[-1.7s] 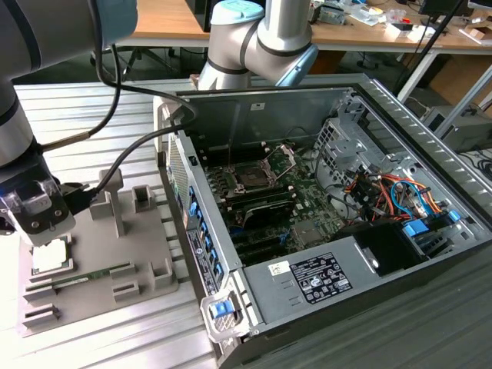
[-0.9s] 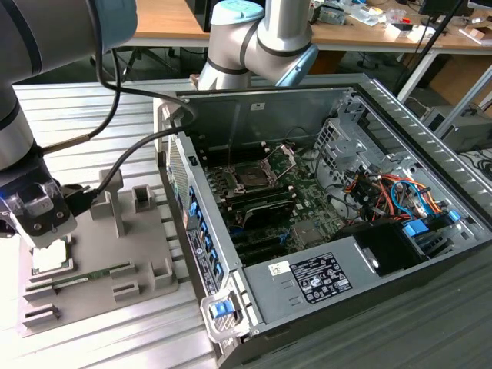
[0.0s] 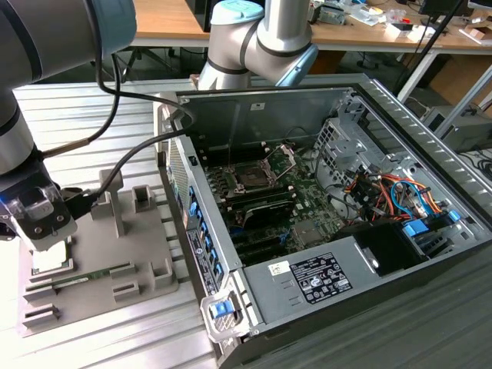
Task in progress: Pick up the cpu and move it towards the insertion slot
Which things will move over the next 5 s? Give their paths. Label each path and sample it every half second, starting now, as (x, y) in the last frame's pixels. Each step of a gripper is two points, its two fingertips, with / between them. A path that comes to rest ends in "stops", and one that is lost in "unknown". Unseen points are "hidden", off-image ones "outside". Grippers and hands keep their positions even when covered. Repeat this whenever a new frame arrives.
gripper: (45, 242)/(44, 242) (45, 244)/(45, 244) (46, 245)/(45, 245) (46, 246)/(46, 246) (47, 248)/(47, 248) (48, 249)/(47, 249) (51, 255)/(51, 255) (55, 255)/(49, 257) (62, 253)/(41, 258) (70, 250)/(31, 260) (71, 251)/(32, 261)

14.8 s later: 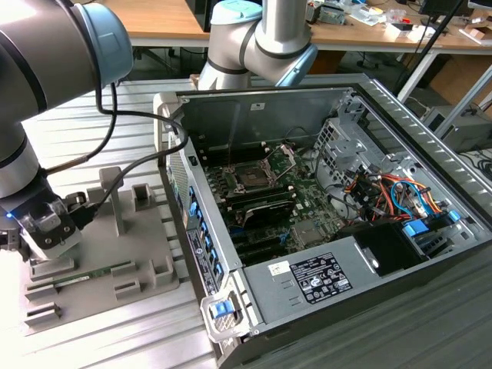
silver CPU chip: (46, 246) (45, 244) (45, 243) (44, 241) (43, 240) (42, 238) (41, 237) (40, 235) (40, 234) (39, 233) (38, 230)
gripper: (64, 243)/(29, 253) (63, 241)/(28, 251) (62, 240)/(27, 250) (61, 238)/(26, 248) (61, 237)/(25, 247) (60, 236)/(24, 246) (59, 234)/(23, 244) (59, 233)/(22, 243) (58, 231)/(21, 241) (57, 230)/(20, 240) (56, 227)/(18, 238)

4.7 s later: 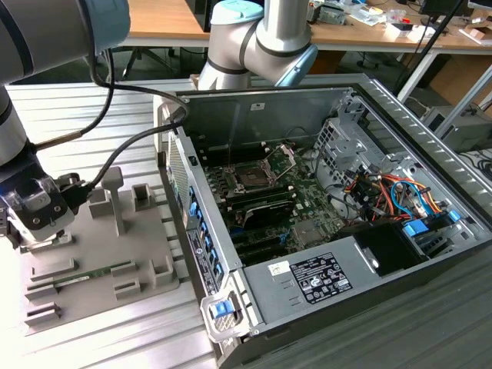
silver CPU chip: (38, 232) (37, 229) (35, 227) (33, 223) (29, 218) (27, 215) (25, 212) (23, 208) (21, 205) (18, 202) (16, 198)
gripper: (57, 229)/(19, 239) (55, 226)/(17, 236) (54, 224)/(15, 234) (52, 220)/(13, 231) (50, 215)/(9, 226) (48, 212)/(7, 222) (46, 209)/(5, 219) (45, 207)/(3, 217) (44, 204)/(1, 214) (42, 200)/outside (40, 196)/outside

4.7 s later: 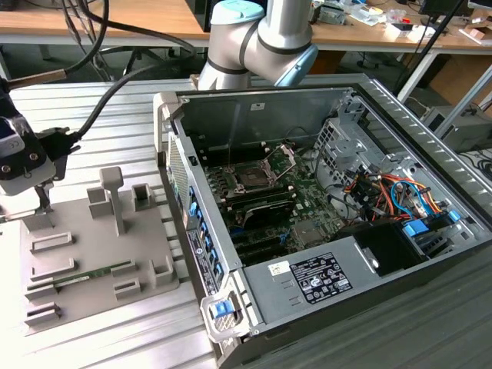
silver CPU chip: (18, 201) (15, 196) (13, 192) (10, 188) (8, 183) (5, 178) (2, 173) (2, 171) (2, 171) (10, 170) (16, 170)
gripper: (41, 199)/outside (39, 195)/outside (37, 190)/outside (35, 186)/outside (33, 182)/outside (30, 178)/outside (28, 172)/outside (27, 171)/outside (28, 171)/outside (33, 171)/outside (42, 169)/outside

